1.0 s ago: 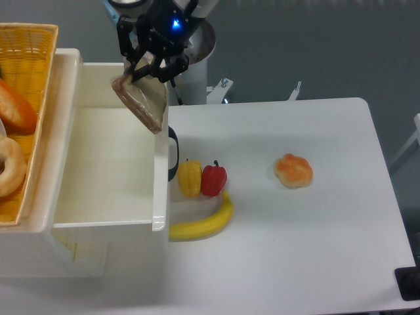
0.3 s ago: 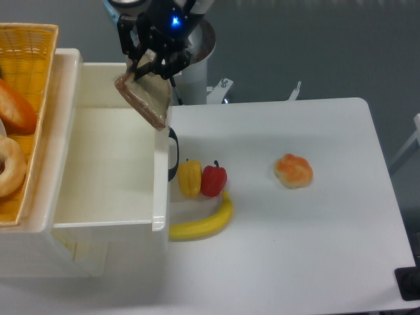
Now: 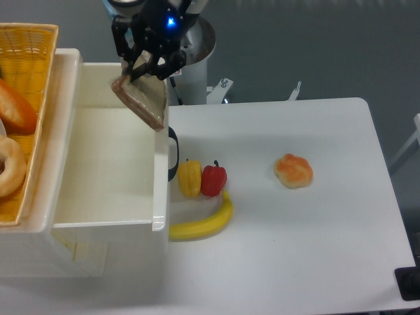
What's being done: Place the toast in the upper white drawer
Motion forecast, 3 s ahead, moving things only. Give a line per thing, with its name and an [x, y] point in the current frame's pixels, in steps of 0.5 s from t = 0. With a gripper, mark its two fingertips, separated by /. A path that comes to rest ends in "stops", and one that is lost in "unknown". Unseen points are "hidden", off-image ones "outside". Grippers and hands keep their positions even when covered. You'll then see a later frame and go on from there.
plastic-wrapped toast slice: [141, 98] [125, 114] [114, 129] [119, 152] [125, 174] [126, 185] [125, 185]
gripper: [131, 81]/[126, 79] [112, 96]/[107, 94] [102, 111]/[97, 109] [106, 121]/[98, 117] [125, 127]/[91, 111] [159, 124]/[118, 107] [214, 129]/[169, 117]

